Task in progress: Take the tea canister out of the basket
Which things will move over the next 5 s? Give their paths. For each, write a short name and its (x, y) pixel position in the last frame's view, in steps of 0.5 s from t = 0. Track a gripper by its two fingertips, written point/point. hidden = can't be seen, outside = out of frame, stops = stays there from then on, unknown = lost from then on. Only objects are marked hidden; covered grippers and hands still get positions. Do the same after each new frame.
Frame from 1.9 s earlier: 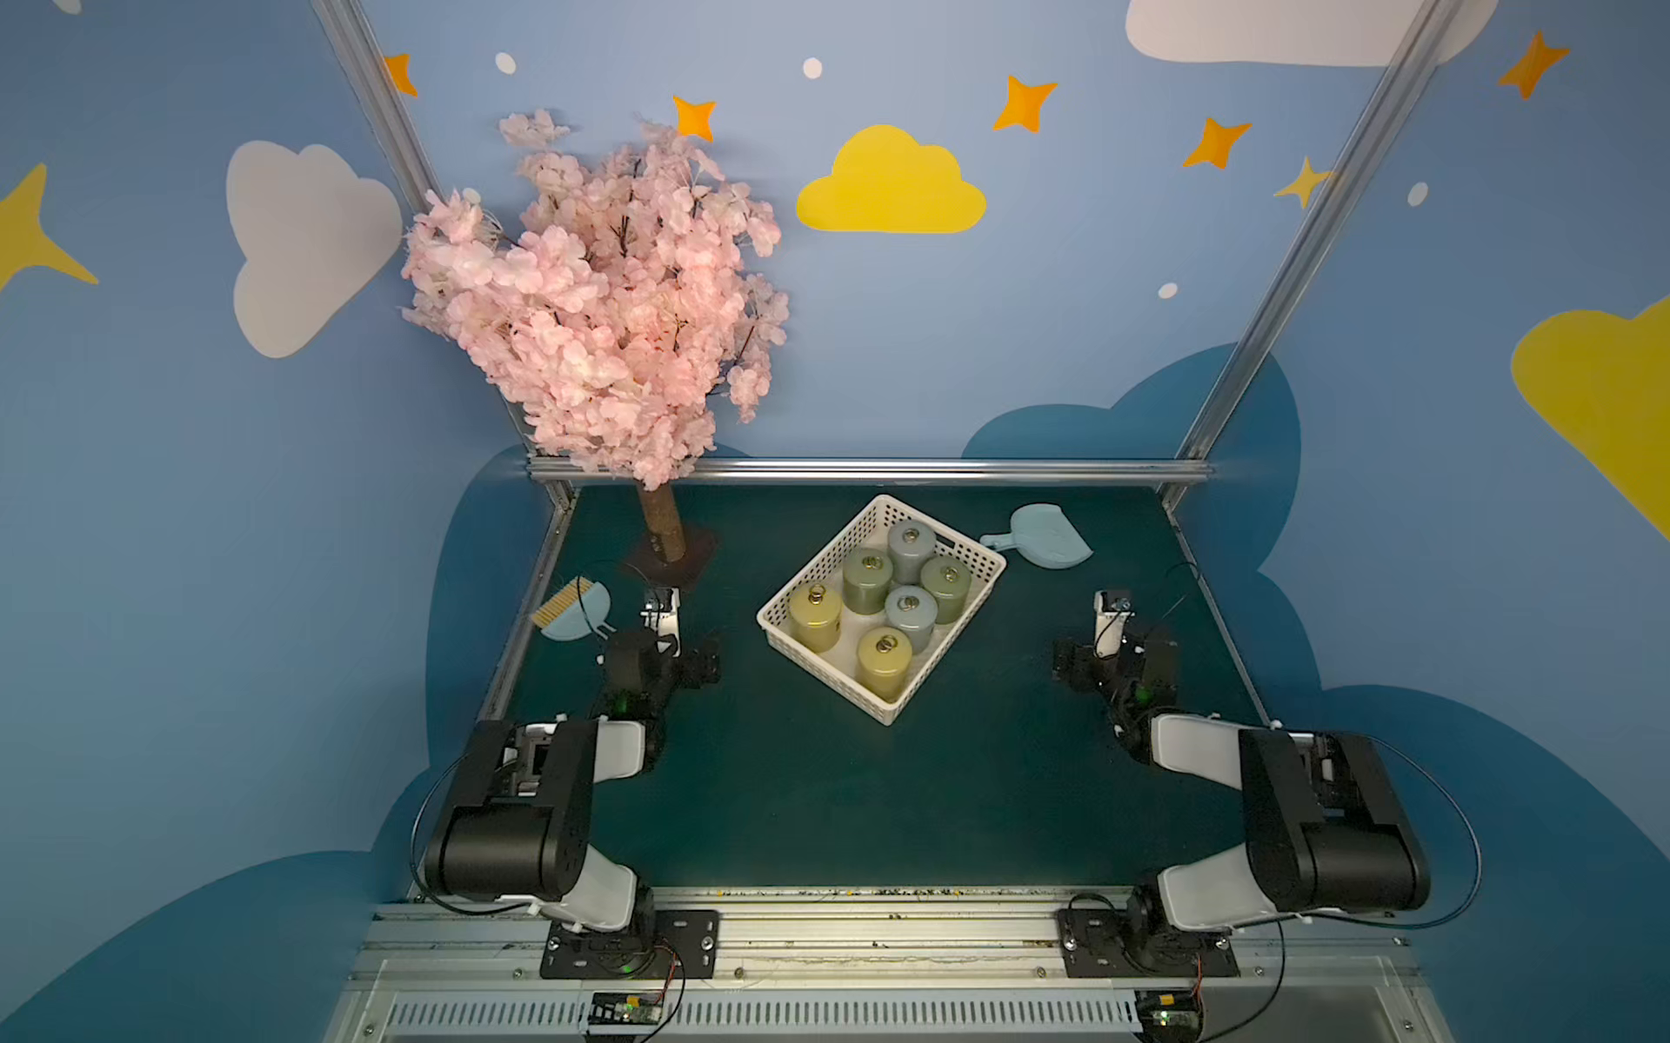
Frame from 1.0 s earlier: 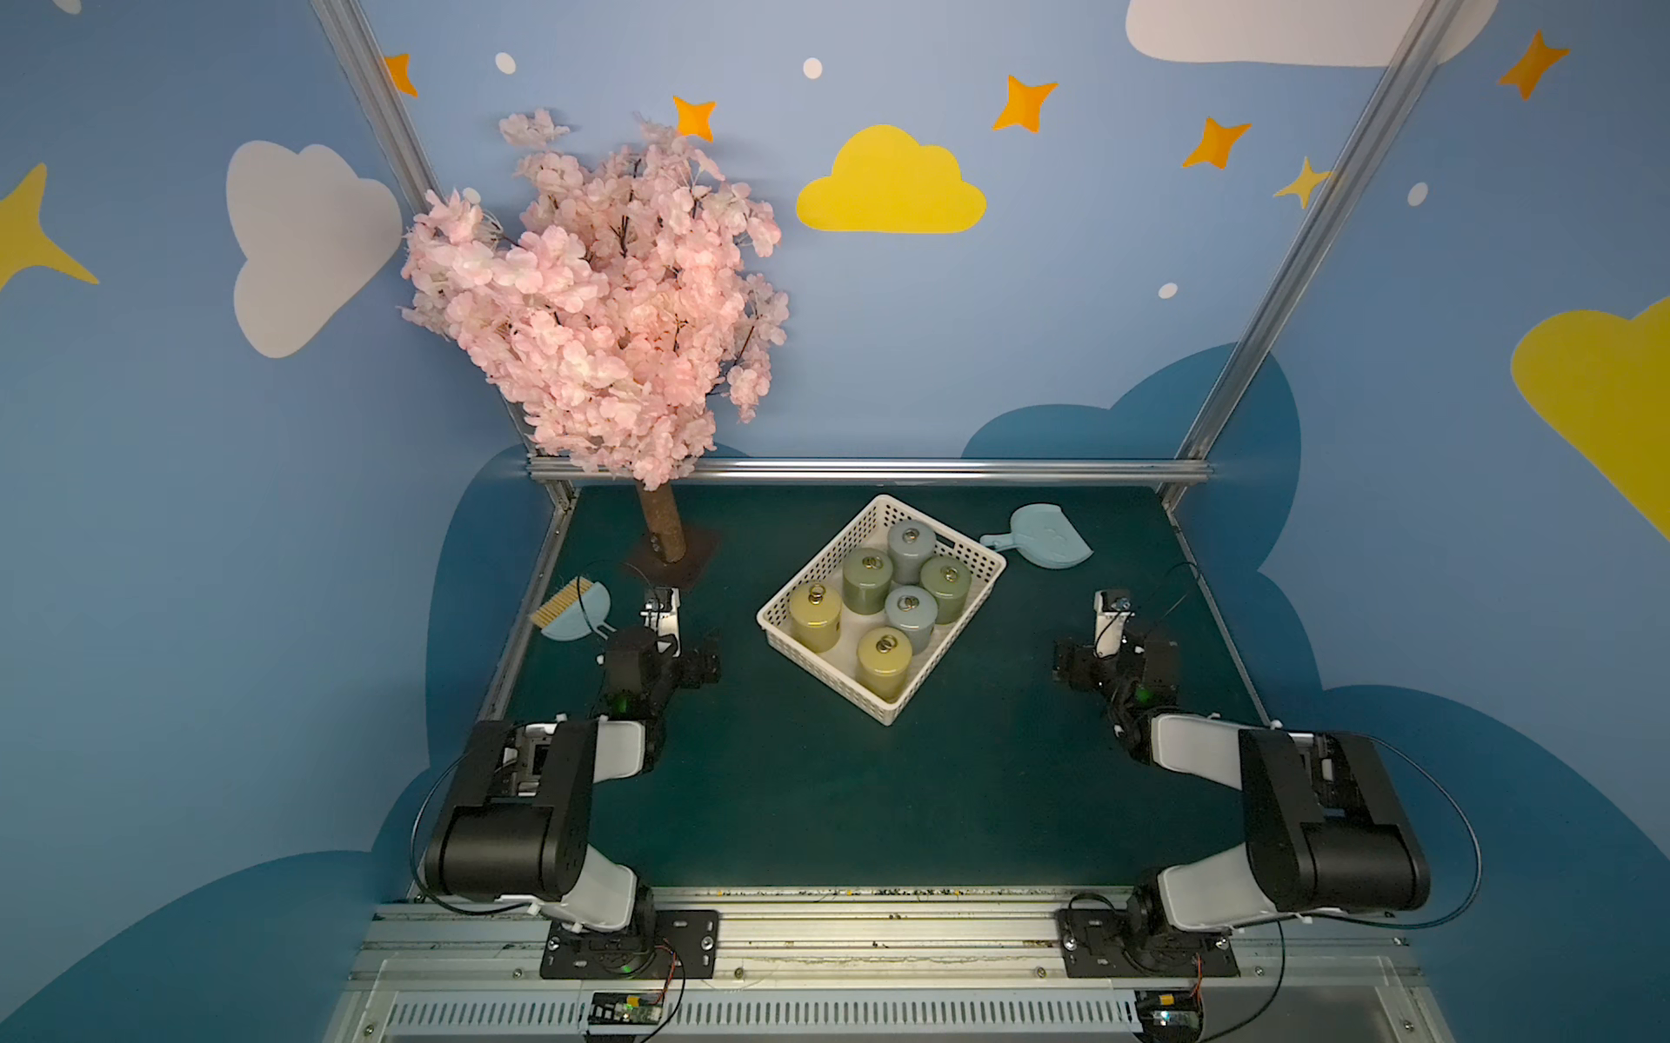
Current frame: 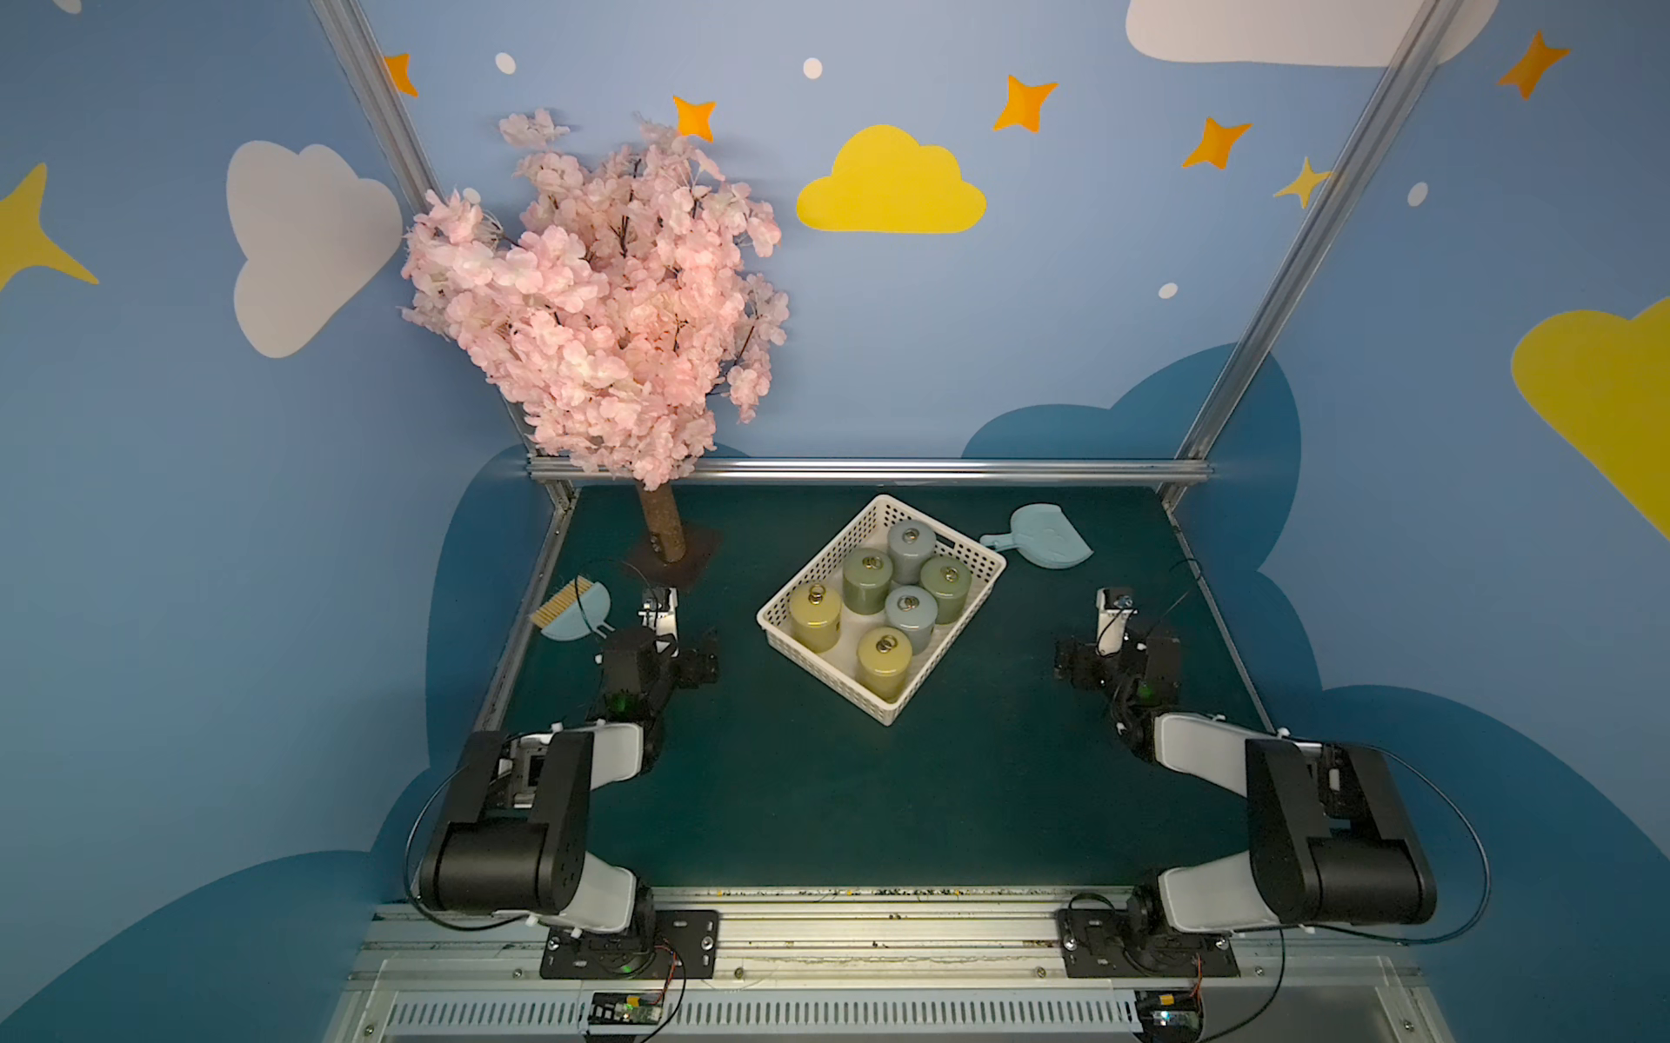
white perforated basket: (882, 608) (882, 608) (882, 608) (882, 608) (882, 608) (881, 608) (877, 610) (870, 617) (864, 622) stops
green tea canister: (945, 587) (945, 587) (945, 587) (945, 587) (945, 587) (945, 587) (943, 592) (936, 607) (928, 620) (923, 629) (917, 637)
yellow tea canister: (885, 660) (885, 660) (885, 660) (885, 660) (885, 660) (883, 660) (876, 663) (855, 670) (836, 673) (823, 673) (811, 673)
blue tea canister: (911, 615) (911, 615) (911, 615) (911, 615) (911, 615) (911, 615) (907, 619) (893, 630) (880, 639) (871, 644) (863, 648)
blue tea canister: (911, 550) (911, 550) (911, 550) (911, 550) (911, 550) (911, 550) (912, 554) (913, 565) (913, 575) stops
left gripper: (718, 675)/(715, 644) (702, 652)/(690, 613) (737, 660)/(721, 620) (776, 678)/(762, 637) (790, 686)/(778, 644) (795, 687)/(784, 647) (793, 683)/(783, 644) (789, 679)/(779, 641) (791, 672)/(780, 637) (796, 662)/(784, 630) (800, 651)/(787, 622)
right gripper: (1059, 675)/(1059, 644) (1059, 626)/(1063, 593) (1042, 593)/(1042, 559) (1018, 568)/(1018, 538) (994, 559)/(998, 535) (975, 559)/(981, 540) (968, 569)/(976, 551) (967, 593)/(975, 575) (967, 614)/(973, 596) (968, 630)/(973, 611) (970, 646)/(973, 625)

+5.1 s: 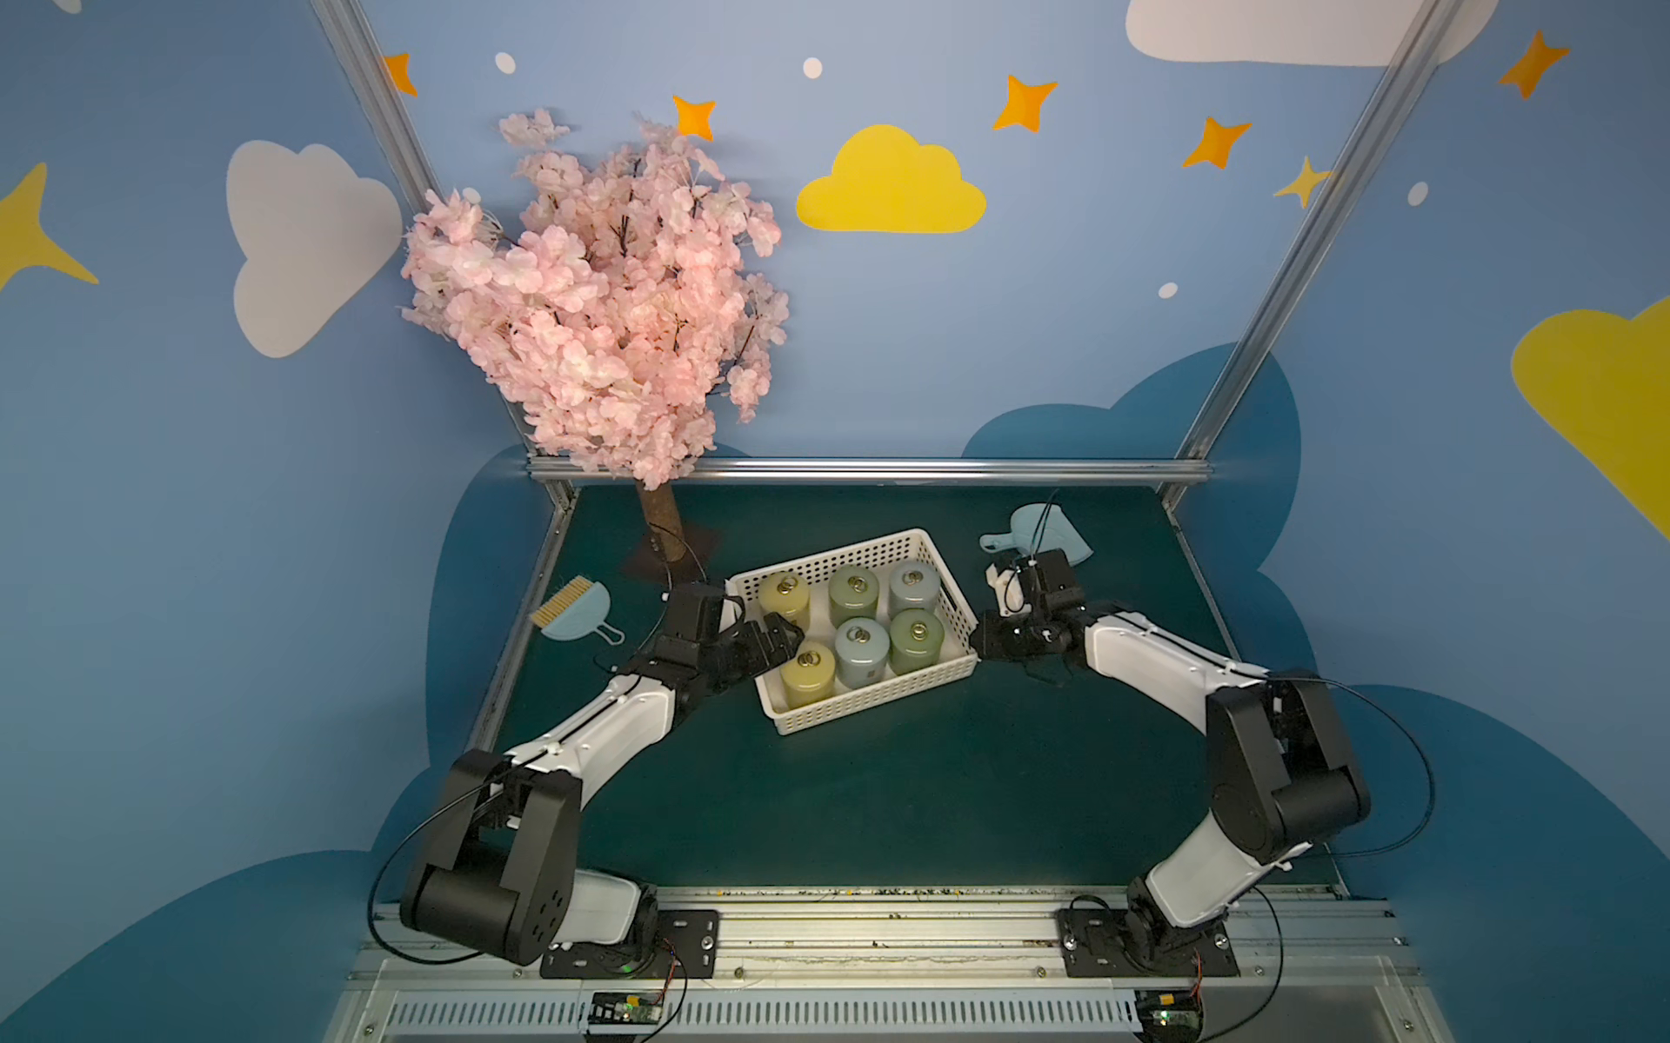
white perforated basket: (853, 628) (858, 627) (872, 621) (883, 609) stops
yellow tea canister: (809, 673) (808, 668) (814, 654) (823, 637) stops
blue tea canister: (861, 649) (863, 651) (872, 644) (878, 629) stops
yellow tea canister: (785, 602) (793, 595) (806, 584) (820, 572) stops
green tea canister: (853, 595) (861, 596) (874, 589) (888, 578) stops
blue tea canister: (913, 589) (924, 592) (937, 592) (948, 586) stops
left gripper: (801, 649)/(788, 621) (806, 632)/(790, 604) (817, 613)/(801, 584) (828, 587)/(813, 561) (832, 579)/(817, 553) (829, 577)/(814, 551) (812, 589)/(801, 559) (789, 664)/(797, 626) (783, 683)/(791, 641) (776, 703)/(784, 657) (775, 707)/(783, 660)
right gripper: (971, 649)/(973, 628) (975, 658)/(977, 637) (981, 662)/(984, 641) (987, 658)/(990, 637) (987, 651)/(990, 629) (980, 649)/(983, 621) (980, 648)/(974, 612) (963, 651)/(952, 617) (948, 647)/(938, 613) (934, 642)/(924, 608) (923, 640)/(911, 606)

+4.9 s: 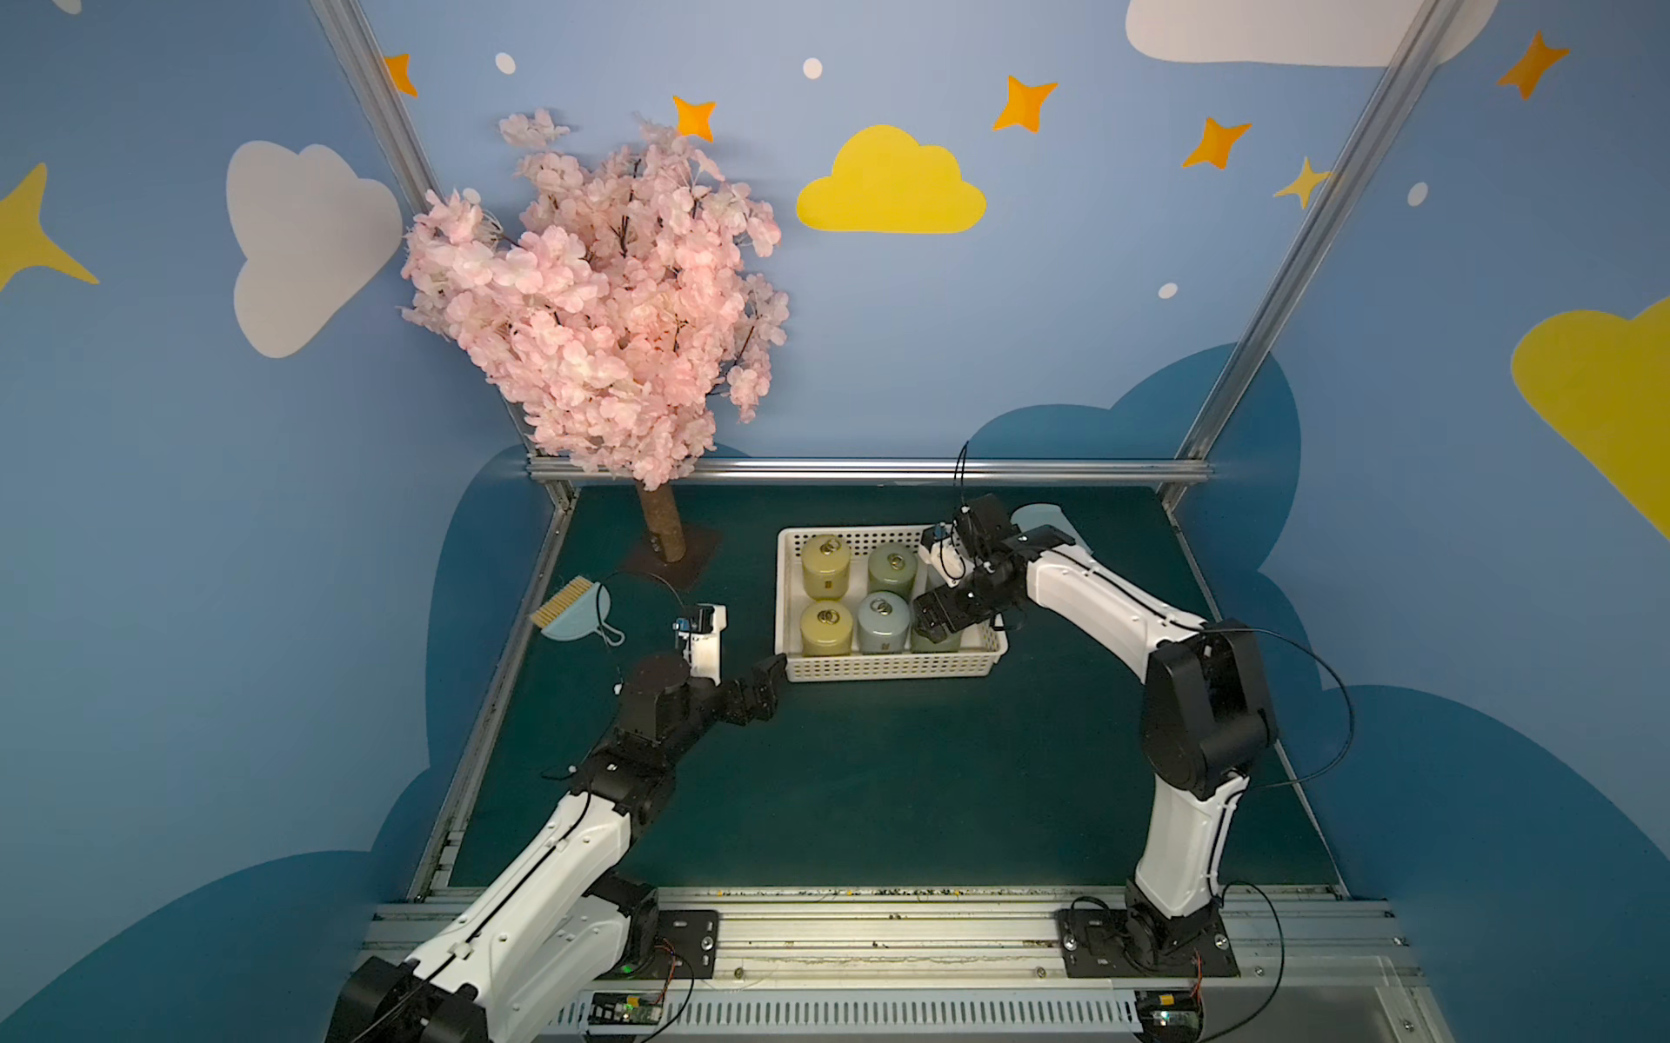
green tea canister: (937, 626) (937, 626) (937, 626) (942, 624) (953, 620) (960, 623) (959, 656) (945, 720) (930, 775) (917, 810) (900, 832)
right gripper: (924, 639)/(911, 605) (922, 643)/(911, 609) (921, 643)/(912, 610) (925, 640)/(917, 608) (937, 632)/(927, 600) (947, 635)/(935, 602) (951, 673)/(936, 637) (944, 747)/(924, 707) (933, 813)/(908, 771) (918, 854)/(892, 812) (898, 879)/(872, 837)

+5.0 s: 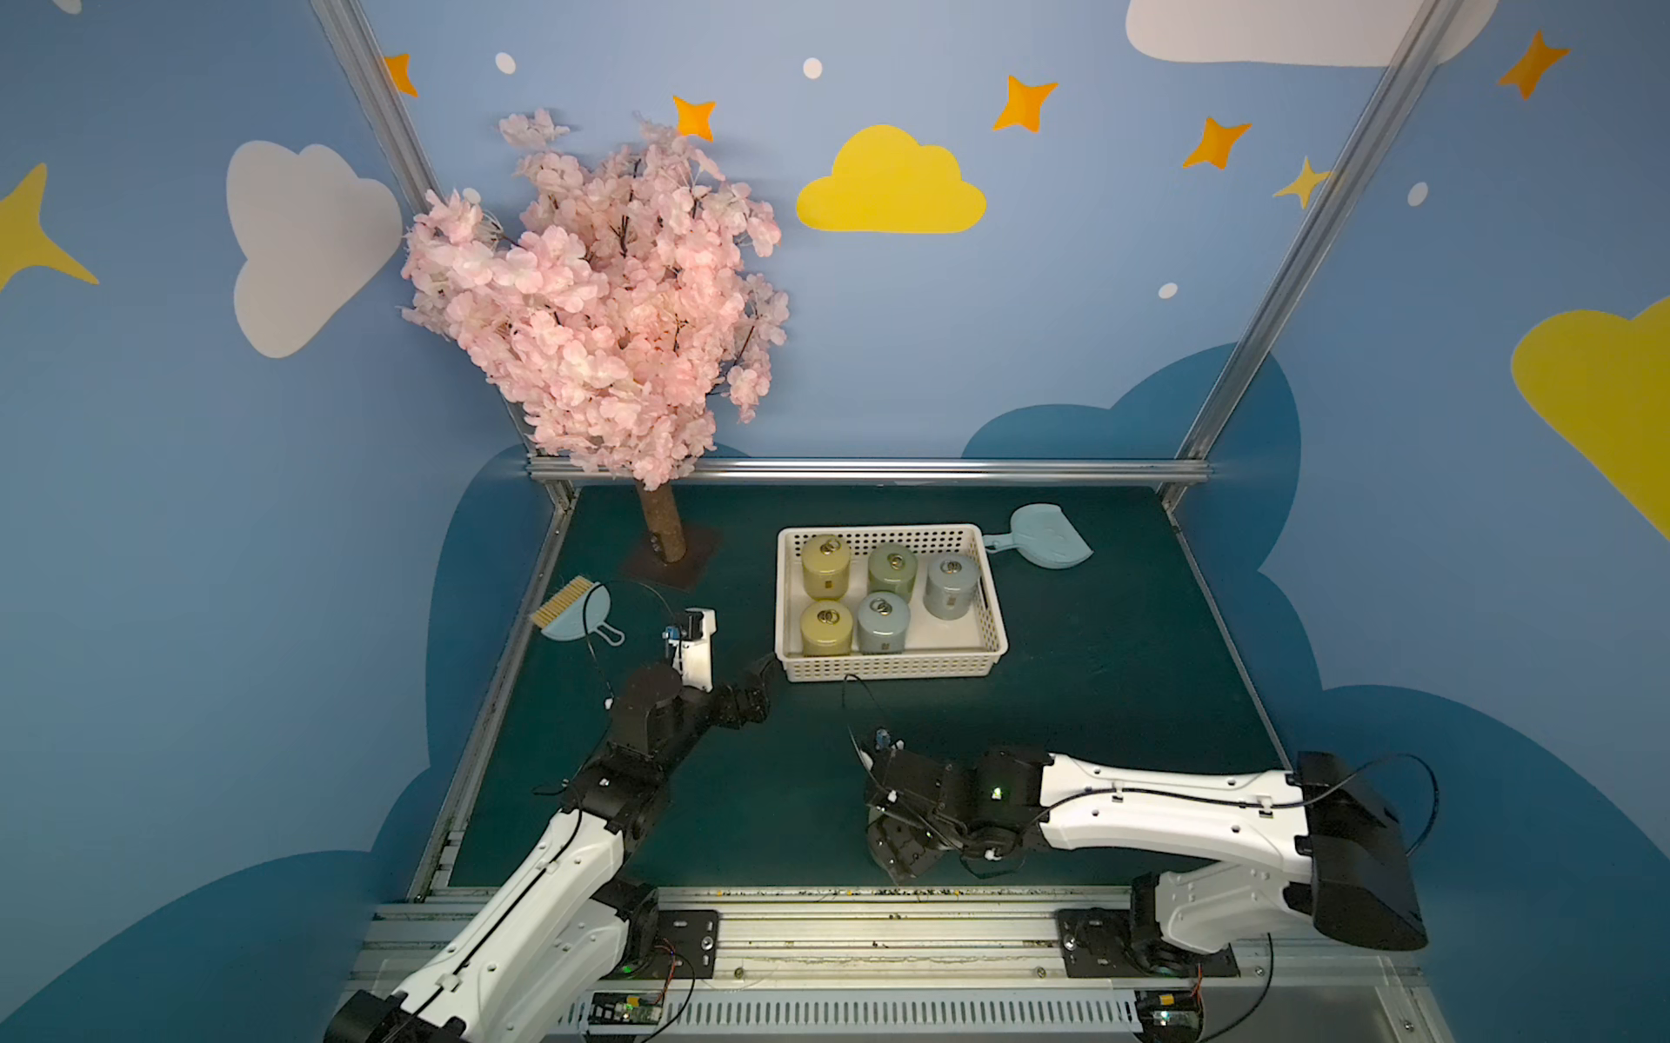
left gripper: (765, 712)/(770, 662) (765, 712)/(770, 662) (767, 712)/(772, 660) (777, 697)/(787, 650) (795, 674)/(808, 630) (830, 653)/(843, 614) (843, 646)/(856, 605) stops
right gripper: (898, 879)/(872, 837) (900, 881)/(874, 842) (893, 884)/(864, 835) (900, 828)/(876, 781) (959, 753)/(943, 704) (982, 746)/(967, 694) stops

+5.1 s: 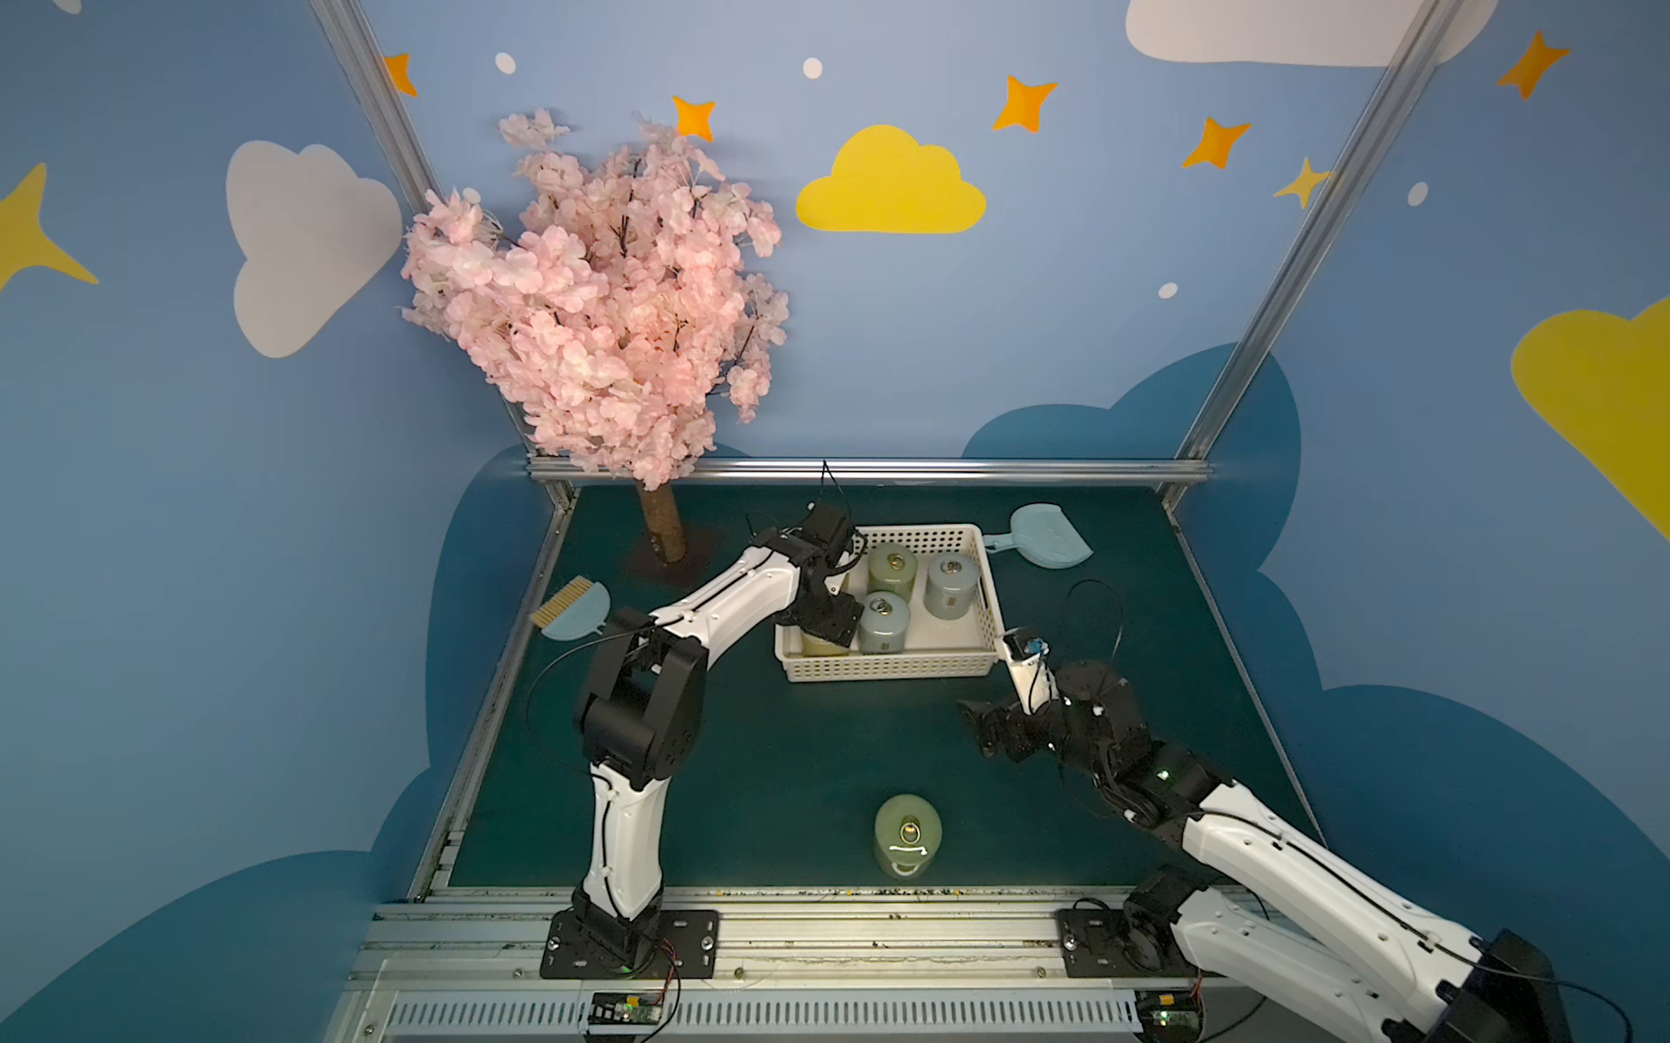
yellow tea canister: (827, 628) (824, 628) (823, 625) (831, 621) (865, 645) (916, 691) (973, 742) (1004, 793) (998, 816) (991, 829) (989, 832)
left gripper: (845, 644)/(859, 610) (845, 640)/(858, 606) (844, 636)/(857, 599) (851, 638)/(865, 601) (877, 669)/(898, 632) (918, 725)/(947, 691) (970, 787)/(1007, 755) (996, 842)/(1035, 814) (990, 863)/(1030, 838) (984, 876)/(1025, 853) (981, 880)/(1024, 856)
right gripper: (981, 751)/(960, 701) (982, 751)/(961, 701) (987, 750)/(964, 698) (995, 743)/(978, 689) (1023, 726)/(1013, 677) (1057, 712)/(1054, 668) stops

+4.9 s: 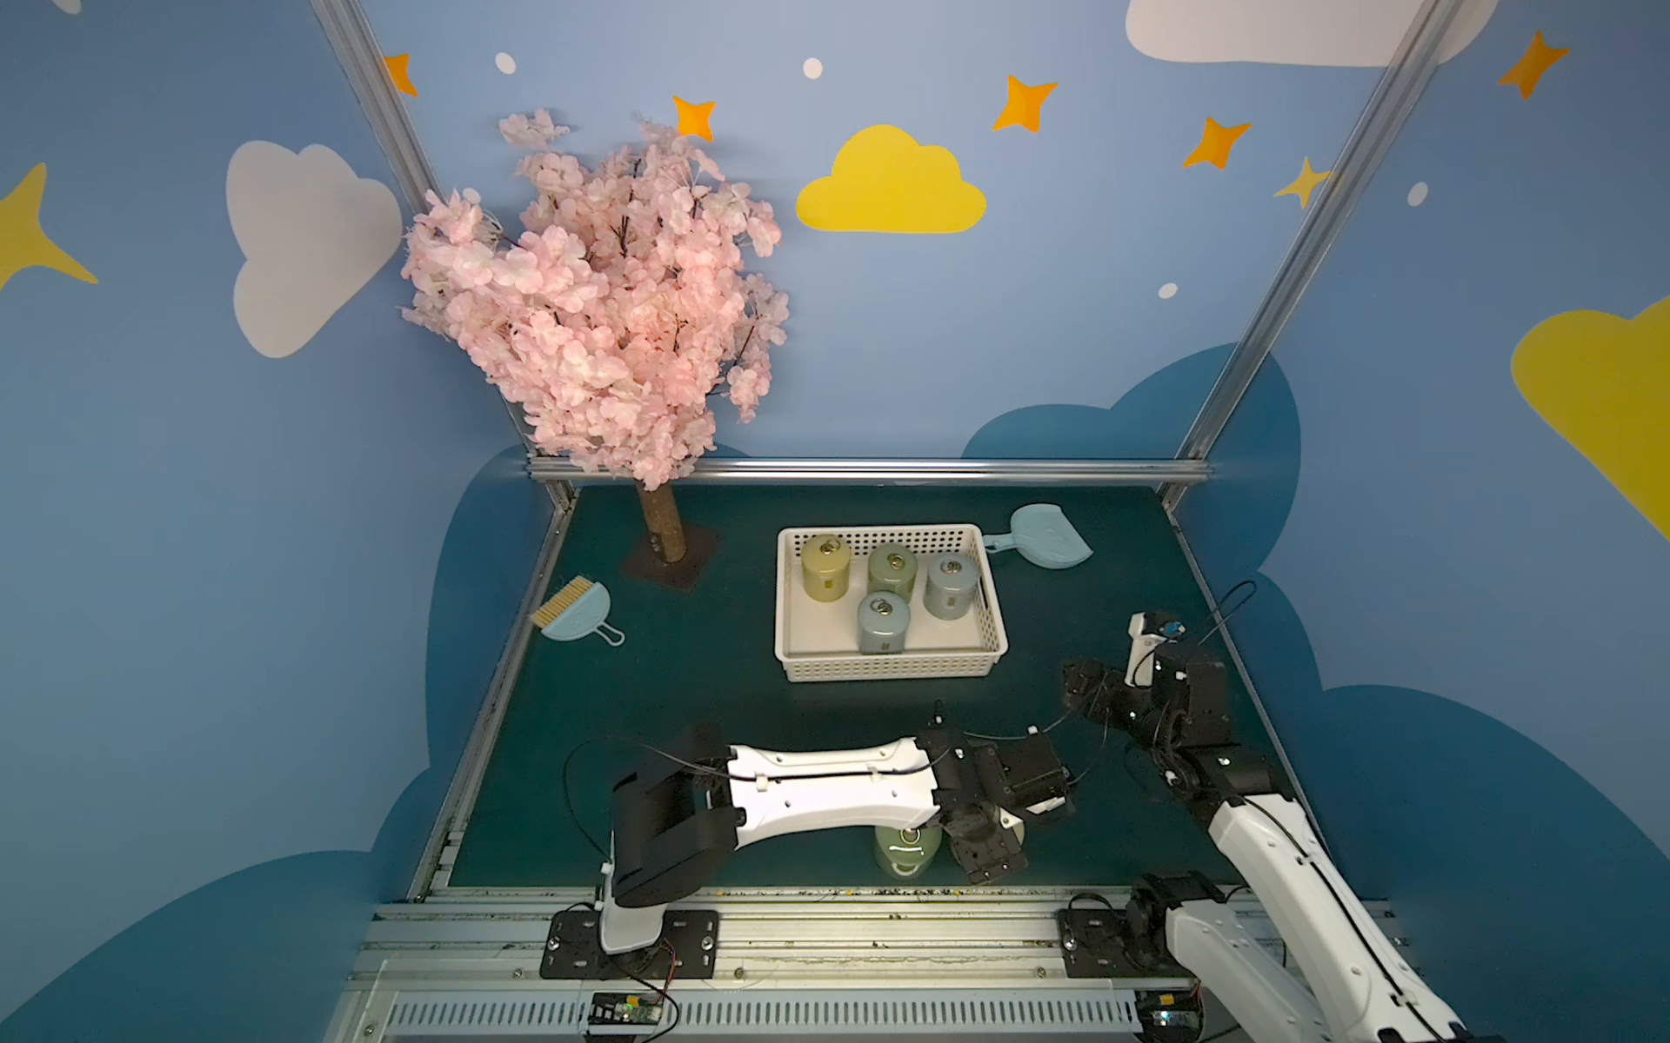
left gripper: (981, 879)/(1023, 855) (979, 883)/(1027, 860) (991, 880)/(1043, 852) (946, 804)/(984, 770) (857, 743)/(877, 699) (789, 727)/(797, 673) (768, 733)/(773, 674) stops
right gripper: (1065, 709)/(1065, 665) (1065, 709)/(1065, 665) (1058, 709)/(1056, 667) (1039, 704)/(1032, 661) (995, 697)/(980, 654) (947, 683)/(930, 642) (910, 661)/(896, 622) (880, 644)/(867, 603) (866, 639)/(853, 600) stops

